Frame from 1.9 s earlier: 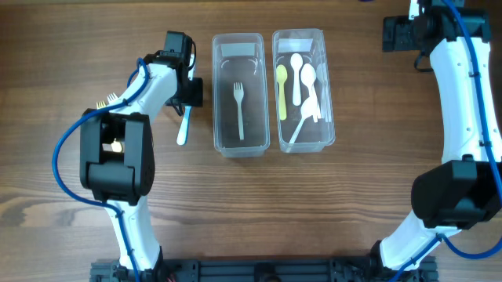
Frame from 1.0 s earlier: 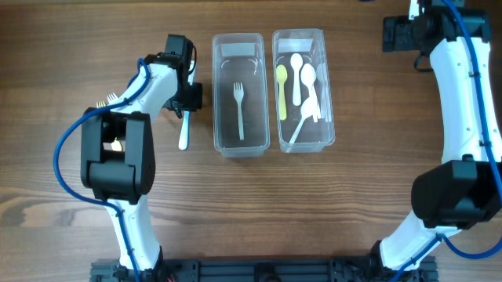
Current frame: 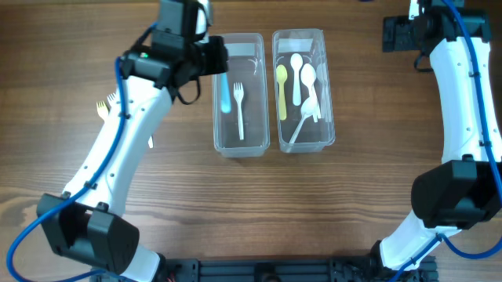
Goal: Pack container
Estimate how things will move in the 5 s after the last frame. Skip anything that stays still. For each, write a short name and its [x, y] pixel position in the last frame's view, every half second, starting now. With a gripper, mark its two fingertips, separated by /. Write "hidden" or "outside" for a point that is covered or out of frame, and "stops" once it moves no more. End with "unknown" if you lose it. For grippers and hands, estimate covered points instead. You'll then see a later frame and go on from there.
light blue plastic fork: [223, 74] [231, 90] [236, 99] stops
white plastic fork: [145, 120] [145, 120] [145, 120] [145, 120] [145, 120] [145, 120] [147, 119] [148, 120] [195, 91] [239, 74] [251, 97]
robot's left gripper: [220, 55]/[227, 54] [233, 68]/[252, 67] [146, 75]/[167, 68] [119, 107]/[139, 95] [132, 119]/[149, 108] [137, 120]/[157, 111] [145, 115]/[150, 113] [146, 115]/[148, 115] [153, 68]/[154, 67] [241, 74]/[243, 74] [237, 76]/[255, 77]

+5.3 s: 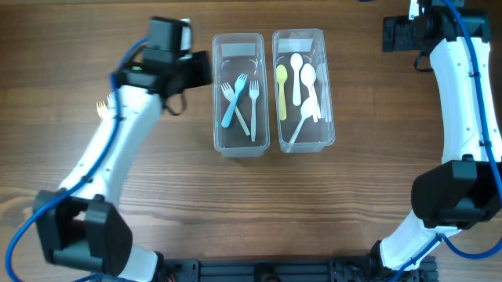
robot's left gripper: [181, 72]/[206, 67] [101, 100]/[133, 77] [118, 120]/[139, 103] [122, 115]/[135, 104] [119, 117]/[134, 105] [126, 112]/[127, 111] [126, 67]/[126, 67] [128, 84]/[141, 75] [124, 110]/[136, 100] [120, 110]/[131, 99] [123, 115]/[134, 105]

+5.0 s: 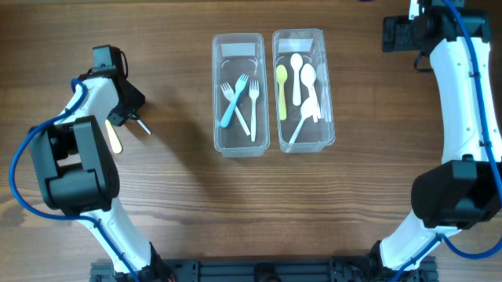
white plastic fork: [131, 112] [131, 102] [166, 72] [223, 66] [236, 99] [235, 106] stops
yellow plastic fork: [109, 127] [109, 127] [109, 127] [109, 127] [109, 127] [109, 127] [109, 127] [109, 127] [111, 125] [118, 119] [155, 78]
robot's left gripper: [123, 115]/[134, 105] [128, 110]/[128, 110] [160, 50]/[161, 50] [244, 70]/[244, 70] [221, 74]/[250, 73] [113, 107]/[139, 95] [87, 122]/[106, 106] [100, 125]/[119, 110] [107, 118]/[112, 115] [110, 117]/[110, 117] [156, 70]/[157, 70]

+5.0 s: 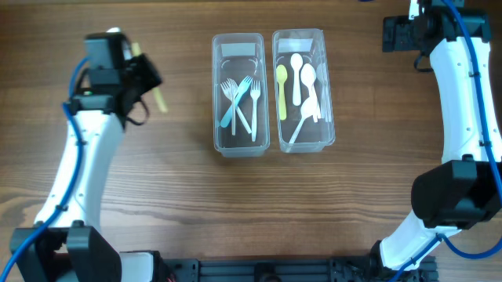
white plastic fork: [233, 106] [233, 106] [234, 98] [235, 89] [235, 81] stops
yellow plastic fork: [150, 77] [225, 91] [228, 102] [226, 112] [224, 121] stops
robot's left gripper: [147, 70]/[147, 70] [231, 83]/[231, 83] [224, 77]/[251, 75] [124, 70]/[159, 52] stops
robot's right gripper: [392, 35]/[440, 31] [392, 35]/[440, 31] [392, 35]/[440, 31] [392, 35]/[440, 31] [392, 35]/[440, 31] [403, 13]/outside [380, 84]/[445, 68] [354, 135]/[397, 126] [357, 140]/[400, 135] [351, 145]/[391, 142] [351, 145]/[391, 142]

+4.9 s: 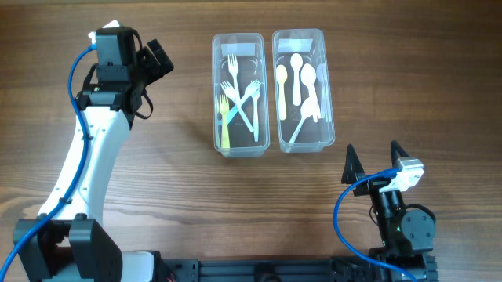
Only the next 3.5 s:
robot's left gripper: [125, 71]/[160, 52] [104, 85]/[144, 69] [23, 147]/[78, 121] [89, 152]/[132, 139] [123, 150]/[163, 146] [134, 151]/[172, 149] [138, 152]/[175, 151] [138, 152]/[175, 151]

